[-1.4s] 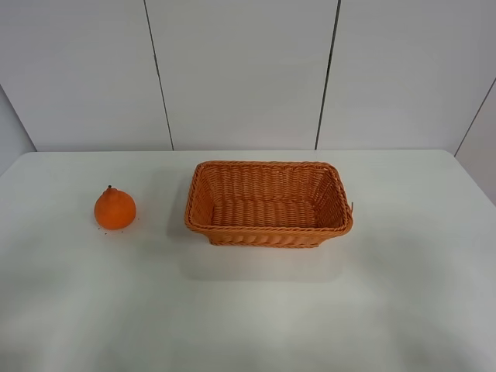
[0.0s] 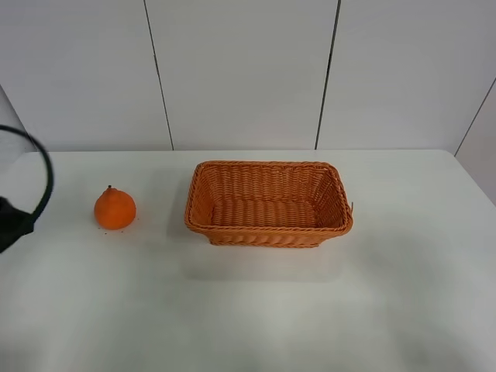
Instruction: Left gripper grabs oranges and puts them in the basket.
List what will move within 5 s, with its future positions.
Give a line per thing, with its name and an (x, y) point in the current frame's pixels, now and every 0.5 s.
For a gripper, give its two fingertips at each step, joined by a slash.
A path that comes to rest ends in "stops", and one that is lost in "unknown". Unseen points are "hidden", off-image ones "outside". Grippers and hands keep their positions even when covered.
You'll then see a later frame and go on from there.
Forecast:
orange with stem: (115, 208) (115, 208) (115, 208) (114, 209) (114, 210) (118, 181) (161, 140) (227, 171) (249, 192) (255, 200) (259, 207)
black robot gripper: outside outside (90, 204)/(129, 208) (102, 207)/(129, 206) (114, 212)/(128, 204) (117, 183)/(131, 173) (160, 144)/(173, 129) (225, 173)/(241, 159) (247, 192)/(265, 181) (253, 200)/(270, 190) (258, 208)/(274, 198)

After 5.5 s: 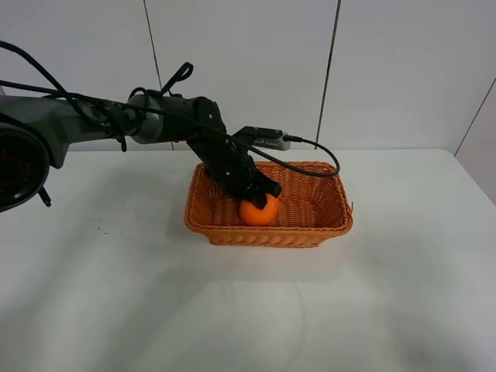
black robot gripper: (262, 208)/(275, 198) (256, 191)/(272, 198) (244, 152)/(260, 158) (209, 120)/(225, 127) (102, 107)/(139, 117) (31, 115)/(73, 120) (4, 105)/(47, 111) (0, 107)/(16, 112) outside outside outside

